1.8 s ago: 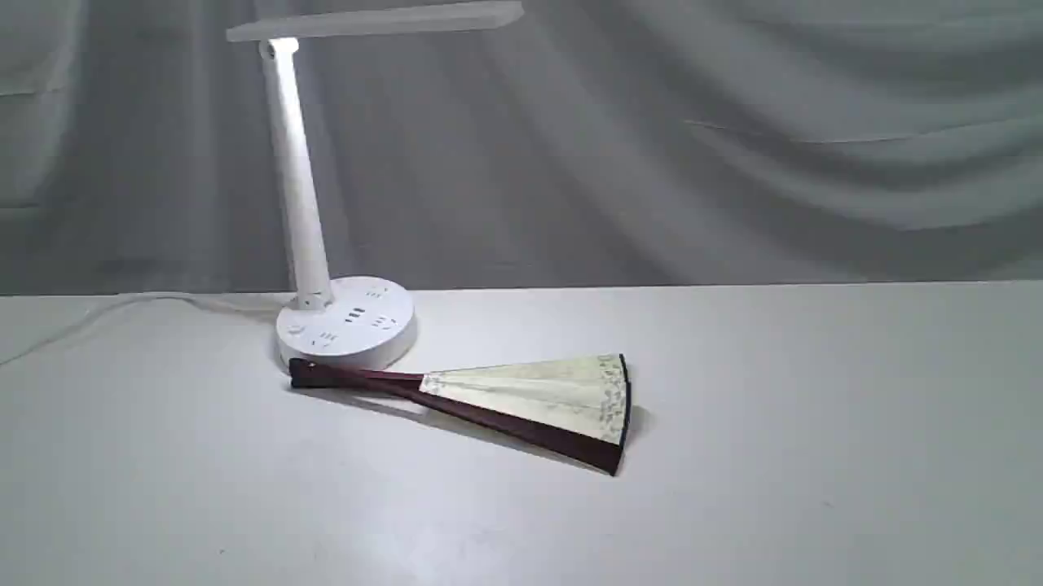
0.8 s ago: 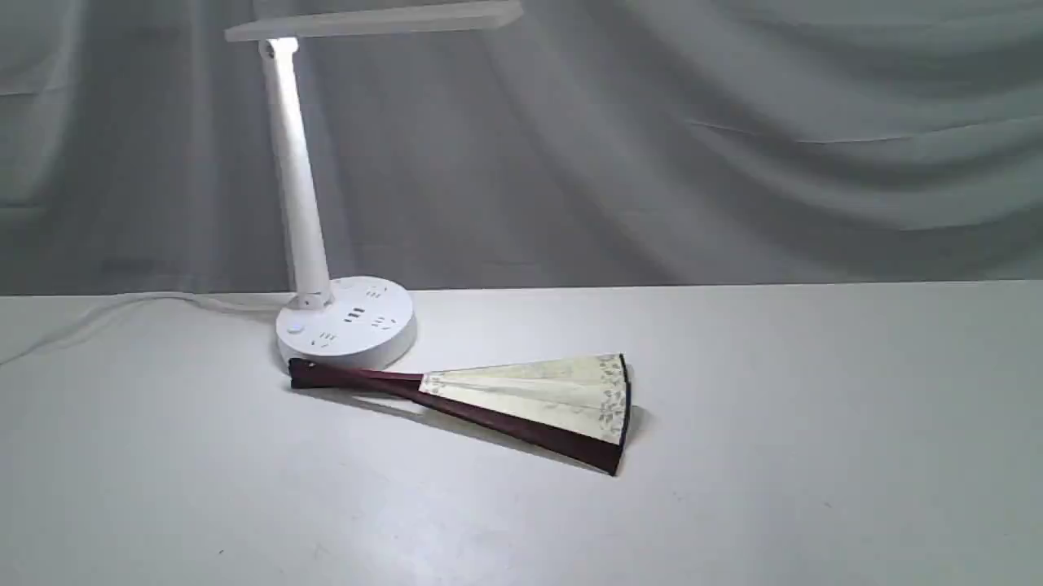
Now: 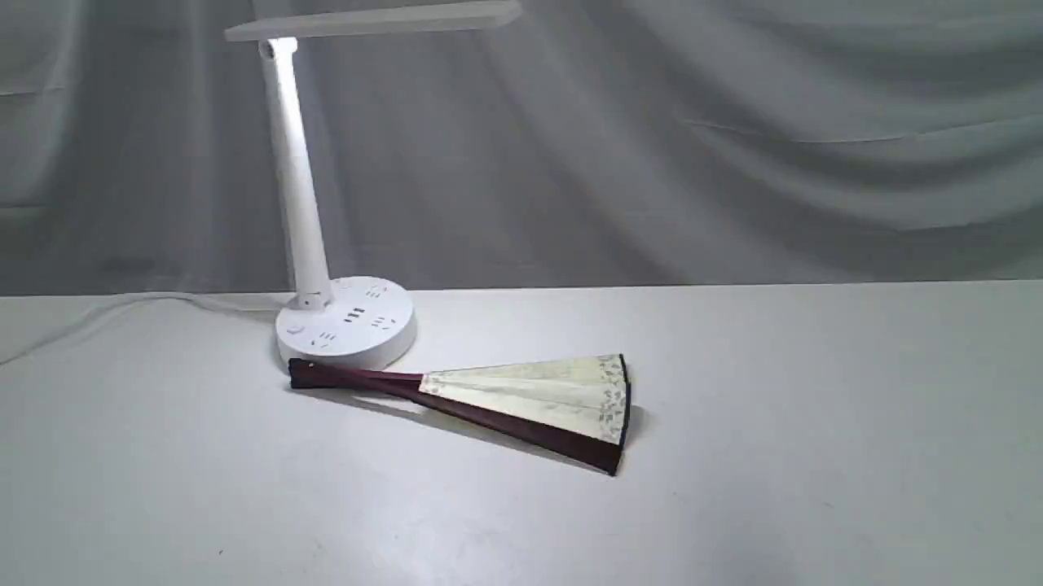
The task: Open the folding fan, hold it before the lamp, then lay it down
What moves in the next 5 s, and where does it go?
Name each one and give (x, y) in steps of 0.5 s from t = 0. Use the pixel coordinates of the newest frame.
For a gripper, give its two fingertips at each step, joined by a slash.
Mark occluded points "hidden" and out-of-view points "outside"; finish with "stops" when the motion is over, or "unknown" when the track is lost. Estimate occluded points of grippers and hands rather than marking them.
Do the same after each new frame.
folding paper fan: (502, 405) (502, 405) (502, 405) (502, 405) (502, 405) (502, 405) (502, 405) (502, 407) (499, 410) (500, 423) (516, 441)
robot's left gripper: outside outside (200, 324)/(200, 324) (279, 333)/(296, 338) (278, 333)/(308, 333) (301, 352)/(329, 351) (308, 341)/(335, 338) (307, 357)/(334, 354) (283, 410)/(312, 407) (309, 455)/(338, 454) (384, 507)/(413, 510)
robot's right gripper: outside outside (1026, 348)/(1026, 348) (1003, 417)/(1003, 417) (1002, 419)/(1002, 419) (1003, 415)/(1003, 415) (1003, 406)/(1003, 406) stops

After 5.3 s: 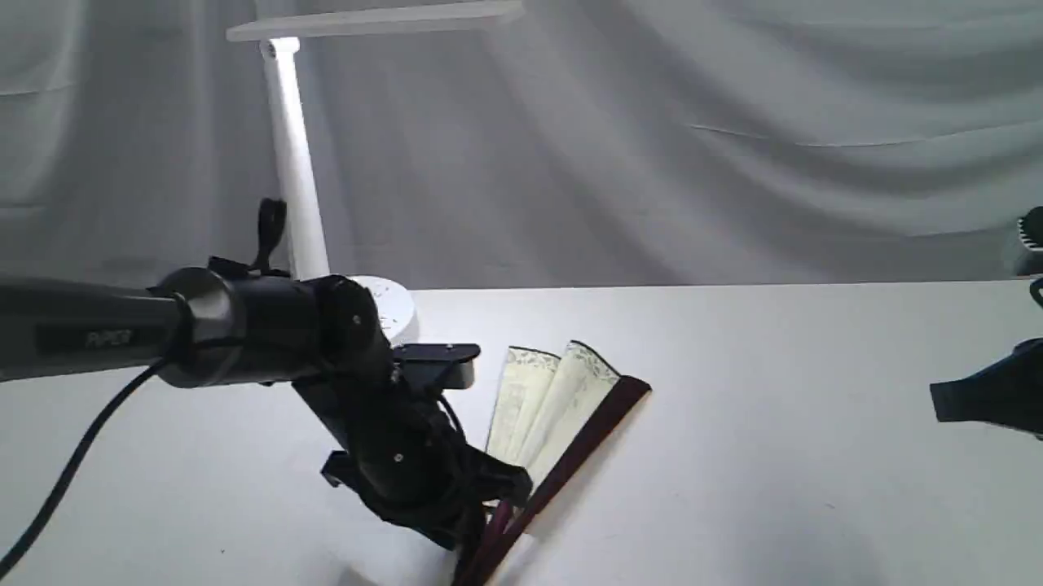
robot's left gripper: (461, 546)/(492, 550) (496, 551)/(527, 559) (349, 478)/(381, 484) (211, 488)/(246, 487) (212, 489)/(247, 488) (206, 495)/(242, 491) (174, 497)/(211, 493) stops
robot's right gripper: (995, 401)/(995, 401) (977, 402)/(977, 402) (841, 474)/(841, 474) (693, 477)/(730, 493) (651, 459)/(680, 485) (580, 467)/(628, 498) (561, 484)/(607, 523) (554, 465)/(600, 506) (565, 468)/(610, 506) (537, 453)/(576, 495) (543, 469)/(556, 483)

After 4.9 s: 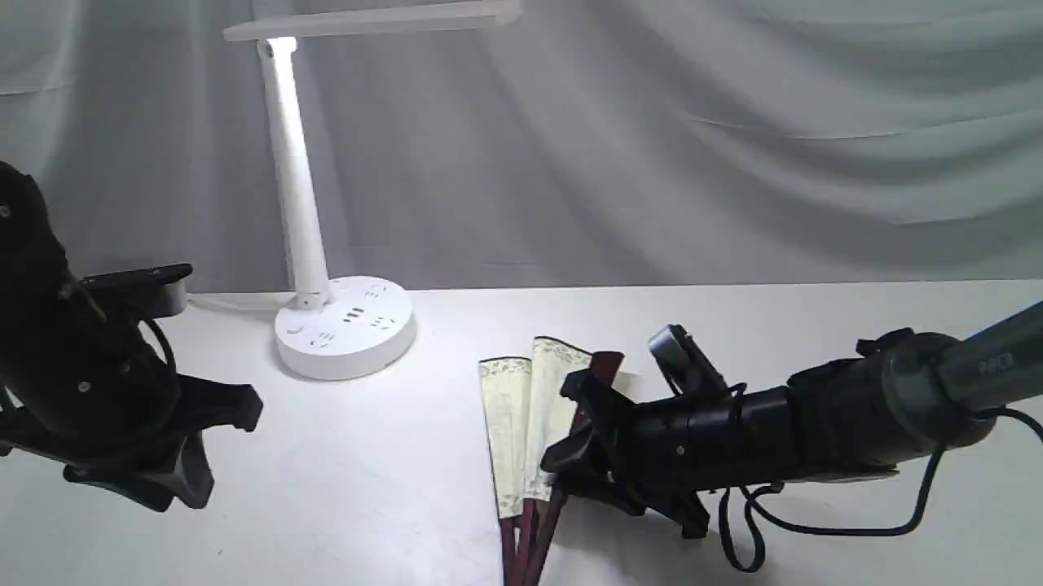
folding paper fan: (539, 454) (531, 444) (544, 432) (549, 402) (546, 376) stops
robot's left gripper: (175, 495)/(211, 492) (179, 486)/(214, 483) (179, 483)/(212, 483) (154, 490)/(185, 498) (156, 463)/(187, 474) (145, 451)/(145, 451) (229, 400)/(237, 399) (319, 427)/(338, 395) (421, 402)/(425, 364) (483, 417)/(488, 381) (492, 396)/(495, 358)
robot's right gripper: (540, 464)/(561, 488) (542, 451)/(546, 458) (575, 417)/(578, 424) (575, 421)/(577, 428) (577, 386)/(579, 393) (577, 390)/(580, 396) (577, 391)/(580, 397) (578, 395)/(580, 401) stops

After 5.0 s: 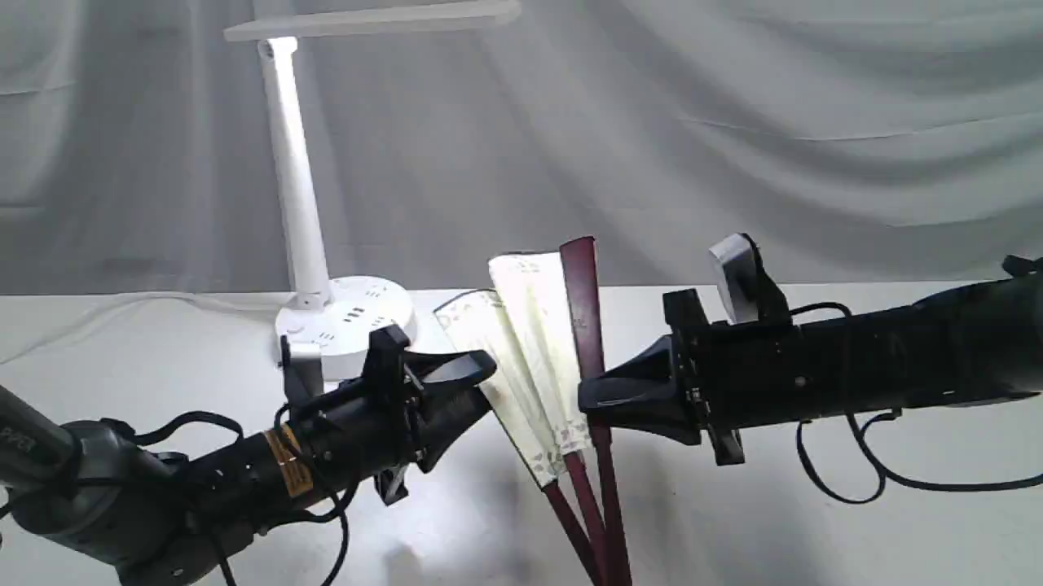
folding paper fan: (543, 383) (550, 374) (557, 366) (564, 358) (623, 339) (682, 321) (734, 314) (733, 335) (694, 339) (658, 328) (639, 301)
robot's left gripper: (492, 396)/(495, 358) (512, 385)/(513, 369) (510, 370)/(510, 367) (505, 364)/(505, 361) (481, 340)/(480, 337) (517, 344)/(516, 341) (534, 352)/(534, 349) (507, 355)/(507, 352) (469, 354)/(468, 351) (440, 350)/(439, 347) (407, 333)/(406, 330)
robot's right gripper: (578, 402)/(581, 407) (578, 402)/(581, 408) (577, 390)/(579, 396) (626, 358)/(628, 364) (705, 318)/(707, 324) (812, 306)/(813, 313) (913, 317)/(914, 324) (961, 376)/(960, 385) (953, 410)/(952, 419) (917, 395)/(915, 404) (891, 365)/(890, 375)

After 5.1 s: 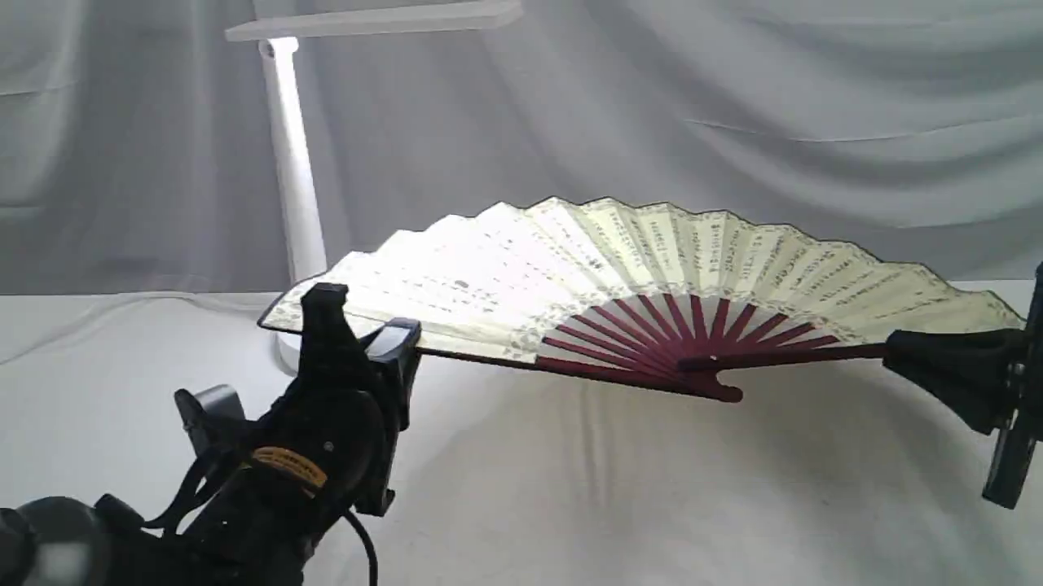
folding paper fan: (636, 295) (576, 246) (516, 197) (481, 164) (480, 149) (476, 112) (476, 106) (476, 106) (476, 106) (482, 129) (504, 190)
robot's left gripper: (405, 332)/(405, 329) (350, 312)/(349, 309) (269, 257)/(267, 254) (214, 218)/(212, 214) (216, 218)/(213, 213) (199, 183)/(195, 178) (197, 181)/(193, 176) (197, 181)/(193, 176) (197, 181)/(193, 176) (203, 194)/(199, 189) (222, 274)/(220, 269)
robot's right gripper: (893, 351)/(892, 360) (827, 281)/(826, 290) (763, 231)/(762, 240) (715, 186)/(714, 195) (714, 172)/(714, 181) (724, 120)/(723, 129) (724, 115)/(723, 125) (724, 115)/(723, 125) (724, 115)/(723, 125) (724, 119)/(724, 129) (718, 185)/(719, 194)

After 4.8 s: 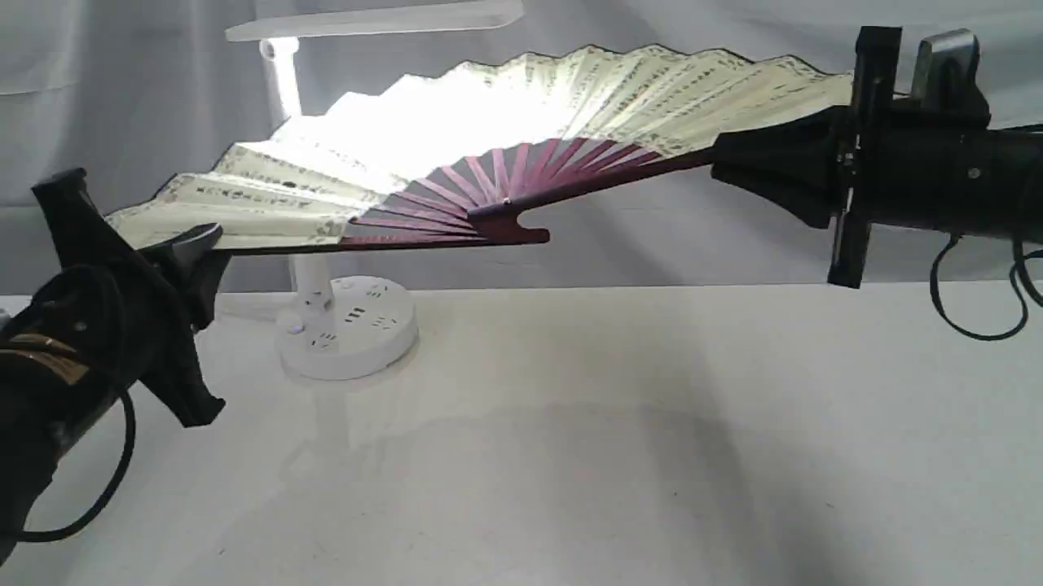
folding paper fan: (489, 153) (528, 246) (568, 313) (621, 347) (674, 381) (690, 400) (704, 391) (717, 394) (724, 410) stops
robot's left gripper: (213, 240)/(210, 234) (254, 309)/(252, 304) (334, 389)/(332, 384) (435, 407)/(434, 403) (466, 421)/(464, 417) (467, 434)/(454, 387) (465, 433)/(457, 361) (420, 440)/(422, 370) (403, 397)/(423, 329) (305, 393)/(360, 346) (57, 315)/(150, 294)
robot's right gripper: (719, 152)/(720, 161) (731, 249)/(731, 258) (787, 323)/(788, 332) (892, 367)/(892, 376) (905, 413)/(905, 422) (897, 455)/(897, 463) (902, 430)/(903, 438) (912, 435)/(914, 443) (917, 417)/(945, 481) (972, 463)/(1034, 528) (1003, 457)/outside

